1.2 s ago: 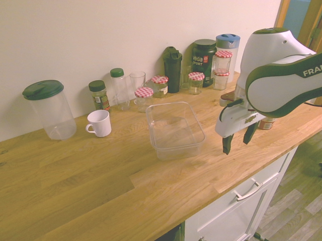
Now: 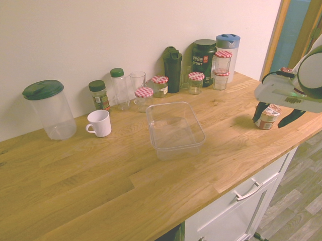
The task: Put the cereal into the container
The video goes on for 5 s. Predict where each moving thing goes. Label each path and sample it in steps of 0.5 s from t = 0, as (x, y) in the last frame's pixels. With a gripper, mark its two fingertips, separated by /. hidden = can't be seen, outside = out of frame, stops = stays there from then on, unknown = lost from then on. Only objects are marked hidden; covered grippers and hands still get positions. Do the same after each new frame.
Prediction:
small cereal cup: (267, 117) (267, 117) (267, 116) (265, 113) (259, 112) (258, 112) (258, 96) (231, 93) (194, 96) (179, 104) (177, 114)
robot gripper: (254, 122)/(279, 127) (259, 127)/(283, 134) (258, 125)/(282, 131) (252, 115)/(274, 120) (247, 112)/(268, 116) (247, 113)/(266, 117) (245, 98)/(266, 102) (219, 95)/(240, 98) (183, 99)/(204, 100) (168, 106)/(189, 106) (167, 117)/(186, 116)

